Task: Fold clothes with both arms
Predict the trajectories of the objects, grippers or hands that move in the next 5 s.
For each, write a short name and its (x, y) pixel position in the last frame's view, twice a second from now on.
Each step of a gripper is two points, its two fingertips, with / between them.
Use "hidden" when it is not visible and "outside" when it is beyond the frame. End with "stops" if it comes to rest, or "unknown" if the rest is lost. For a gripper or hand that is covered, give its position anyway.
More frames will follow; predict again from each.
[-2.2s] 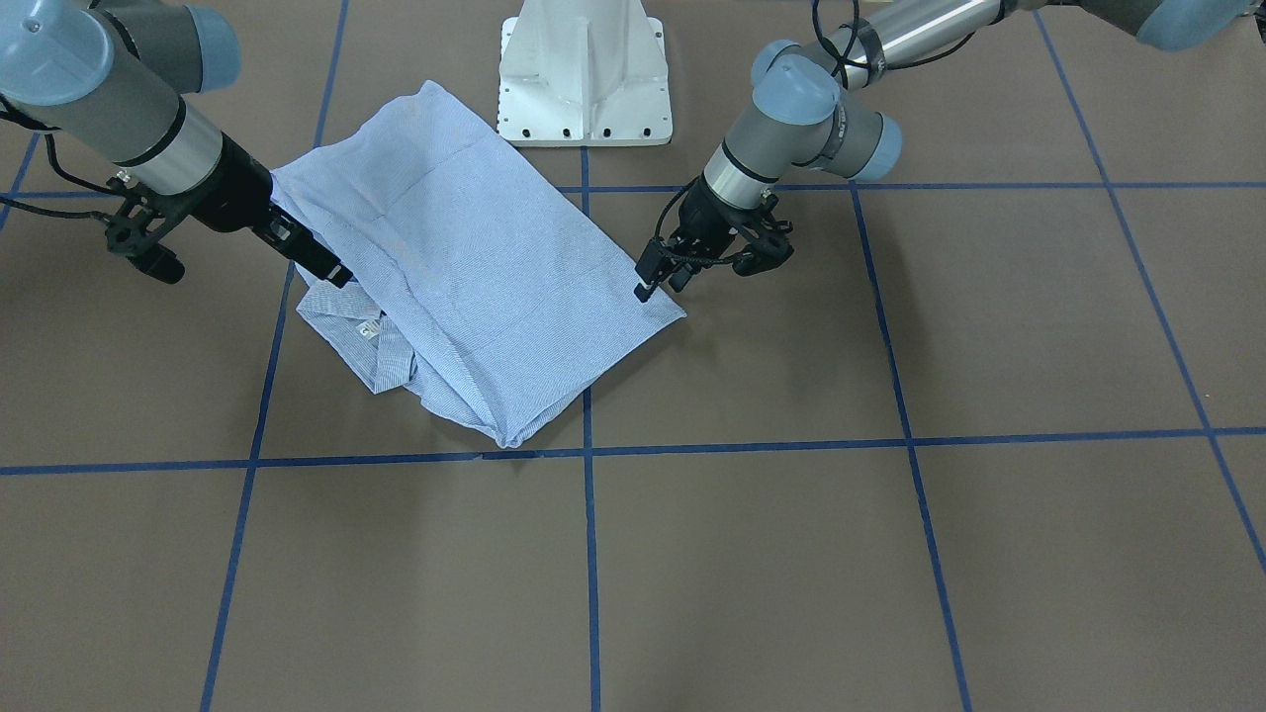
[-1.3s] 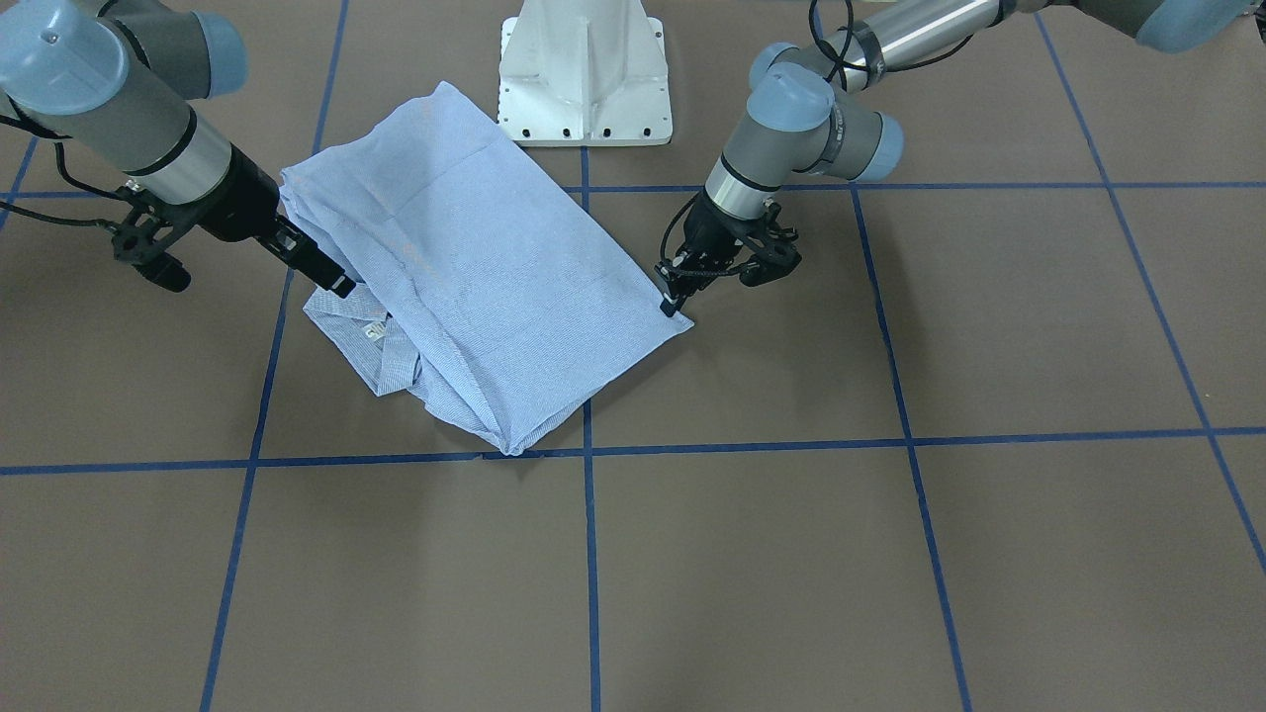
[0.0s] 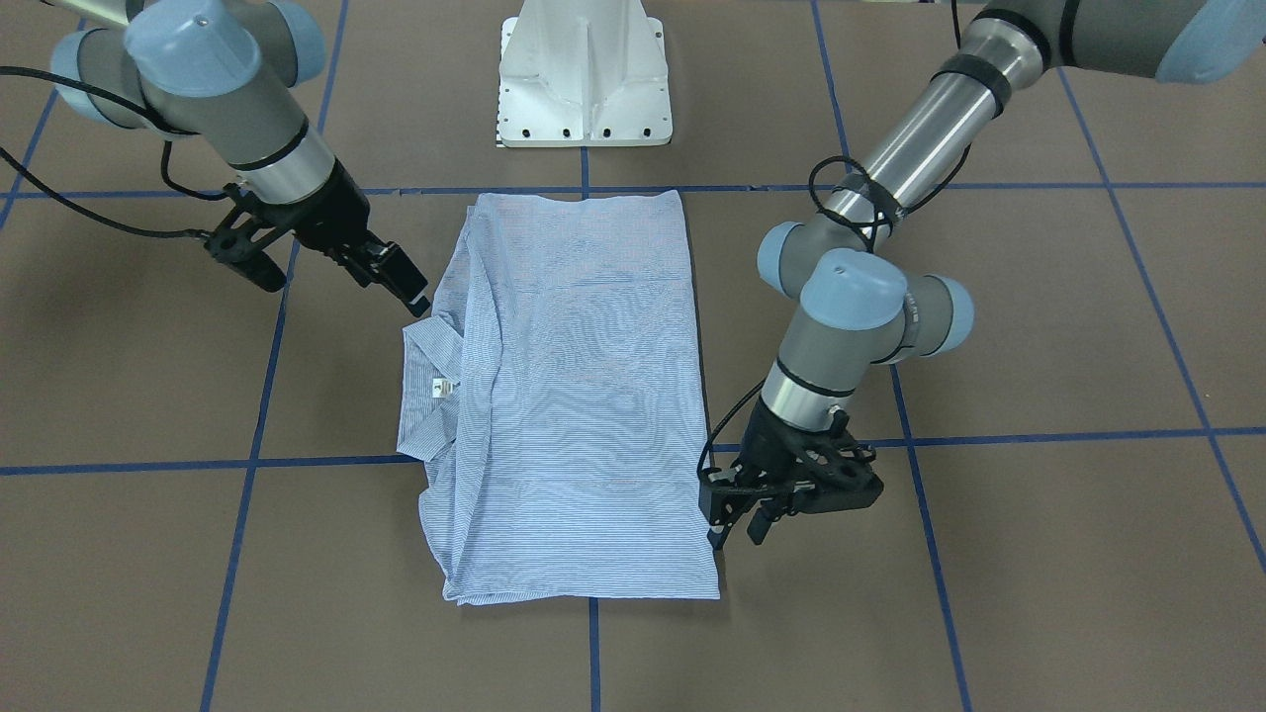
robot's left gripper: (748, 542)/(715, 546) (841, 468)/(780, 468) (848, 461)/(787, 460) (849, 459)/(788, 458) (851, 454)/(789, 452) (857, 431)/(793, 430) (869, 427)/(805, 427) (876, 425)/(813, 426) stops
robot's right gripper: (422, 311)/(373, 284) (511, 290)/(446, 278) (502, 298)/(435, 298) (432, 322)/(361, 326) (396, 304)/(322, 308) (462, 271)/(398, 256) (500, 244)/(461, 211) (514, 229)/(488, 194) (508, 237)/(485, 202) (509, 244)/(487, 209) (507, 241)/(492, 217)

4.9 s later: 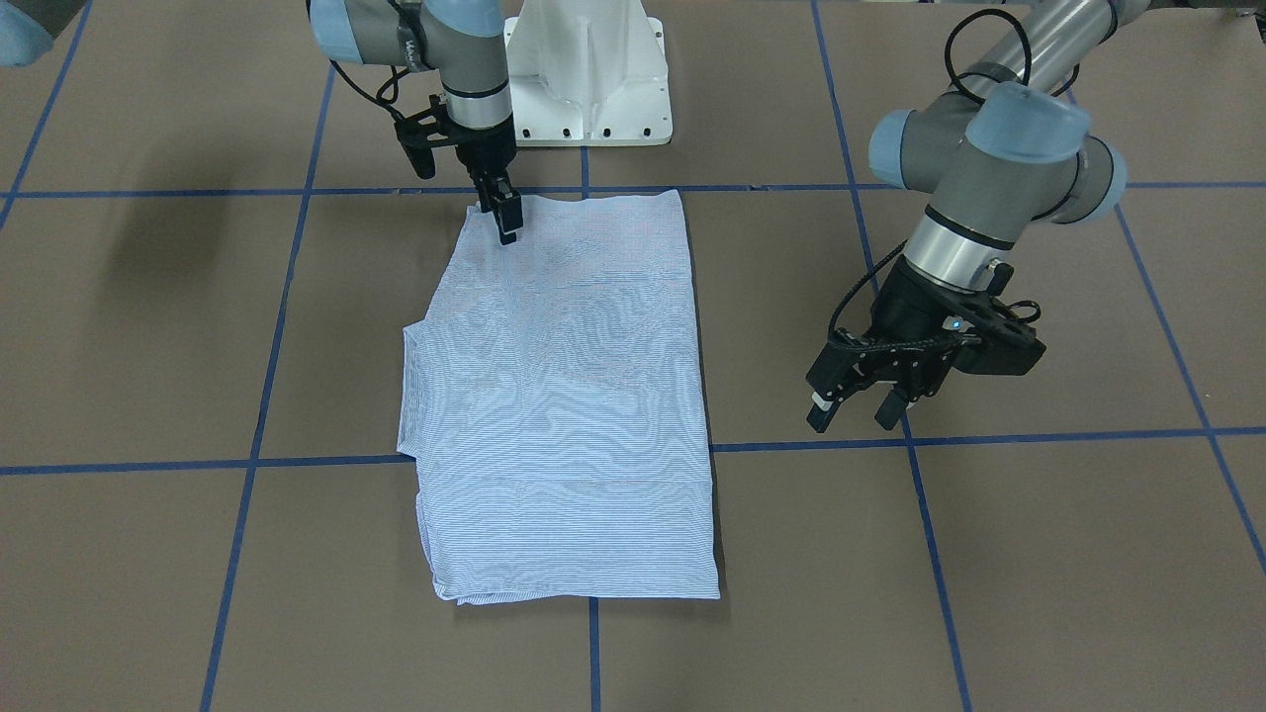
robot's left gripper: (880, 427)/(817, 429) (879, 426)/(816, 428) (879, 427)/(817, 430) (878, 427)/(816, 430) (878, 426)/(816, 429) (879, 426)/(817, 429) (890, 415)/(829, 417) (832, 367)/(782, 373) (731, 230)/(695, 238) (696, 187)/(665, 195) (675, 192)/(648, 200)
robot's right gripper: (509, 244)/(490, 212) (502, 231)/(495, 220) (503, 231)/(485, 202) (507, 226)/(484, 191) (504, 231)/(483, 198) (502, 230)/(486, 206) (500, 220)/(499, 219) (494, 207)/(493, 206) stops

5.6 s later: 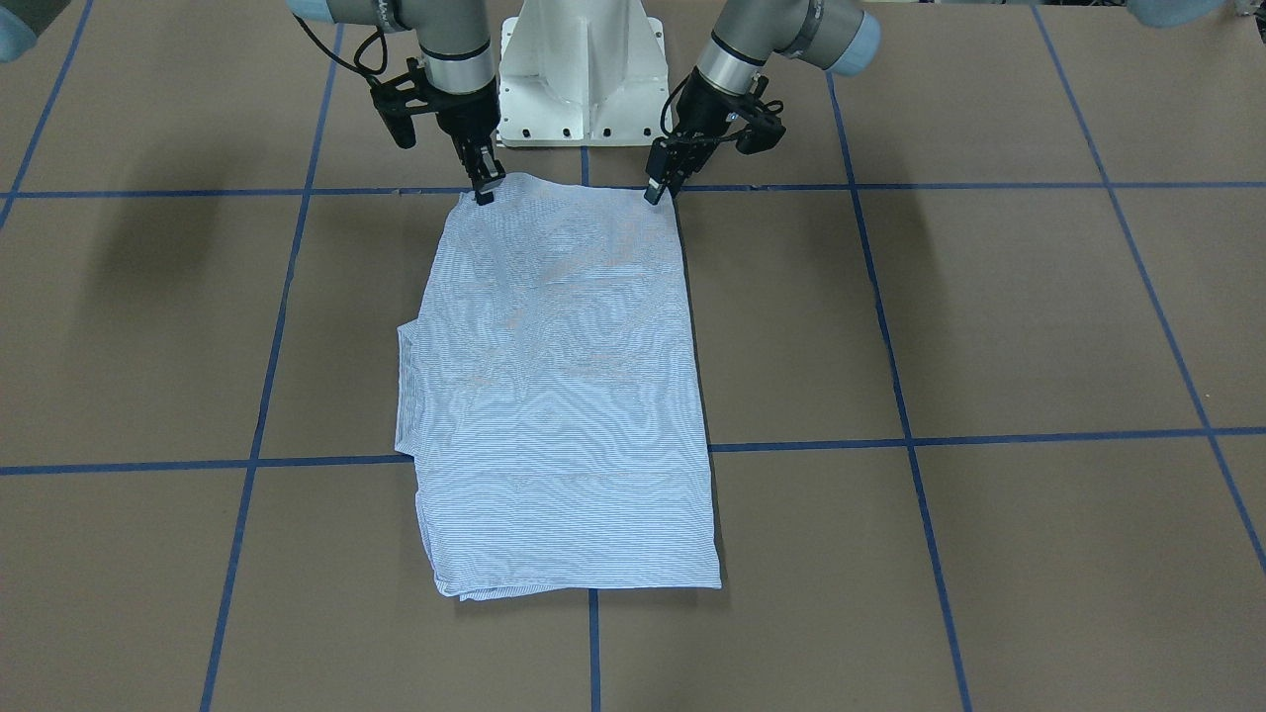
light blue striped shirt: (562, 392) (560, 361) (558, 330) (559, 335) (561, 356) (565, 376) (569, 395) (572, 407) stops
robot's left gripper: (665, 199)/(649, 204) (658, 201)/(657, 202) (642, 132)/(641, 132) (638, 98)/(638, 98) (660, 188)/(660, 188) (690, 268)/(690, 268) (695, 381)/(694, 381) (758, 473)/(738, 484) (811, 472)/(759, 496) (911, 441)/(844, 441) (1137, 431)/(1051, 408)
robot's right gripper: (485, 203)/(485, 202) (484, 204)/(483, 203) (475, 164)/(475, 162) (440, 157)/(439, 156) (459, 244)/(458, 242) (478, 317)/(477, 315) (481, 385)/(480, 383) (484, 488)/(459, 458) (449, 539)/(399, 487) (288, 539)/(221, 507) (50, 478)/outside

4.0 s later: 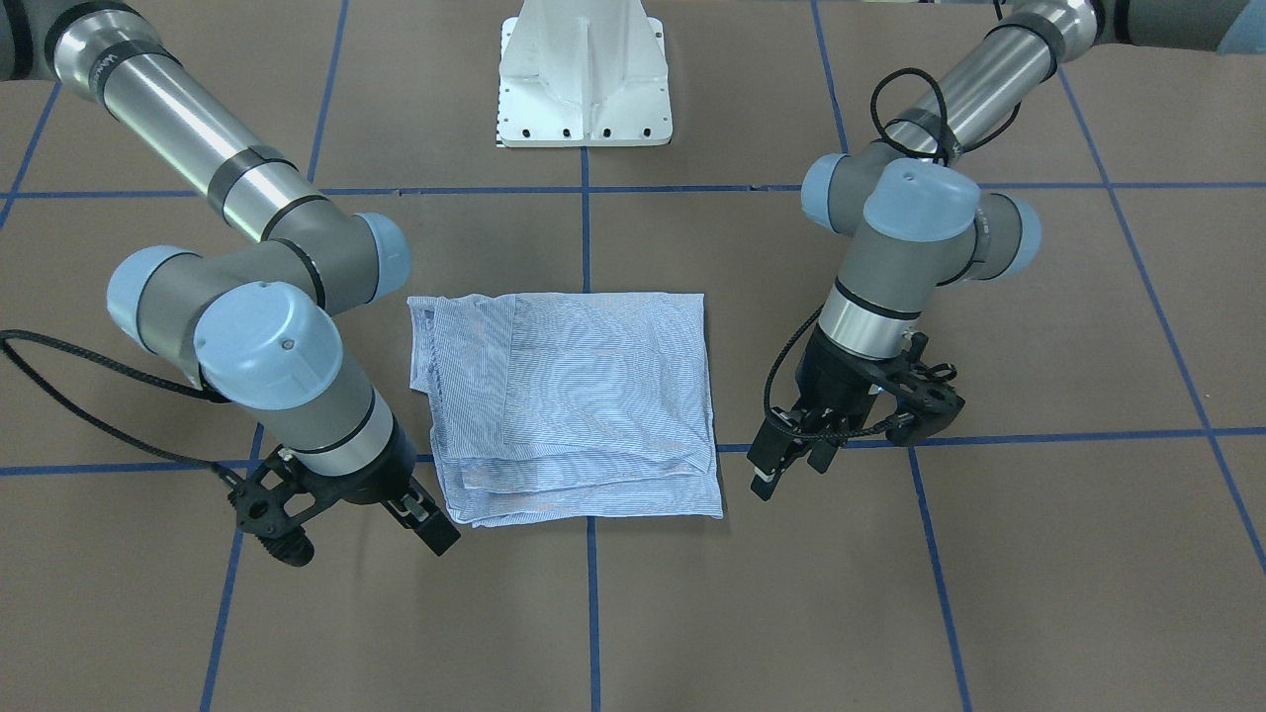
robot's left gripper: (813, 470)/(761, 494) (918, 440)/(850, 438) (1148, 430)/(1062, 407) outside outside outside outside stops
robot's right gripper: (445, 540)/(395, 488) (278, 538)/(210, 508) (43, 474)/outside outside outside outside outside outside outside outside outside

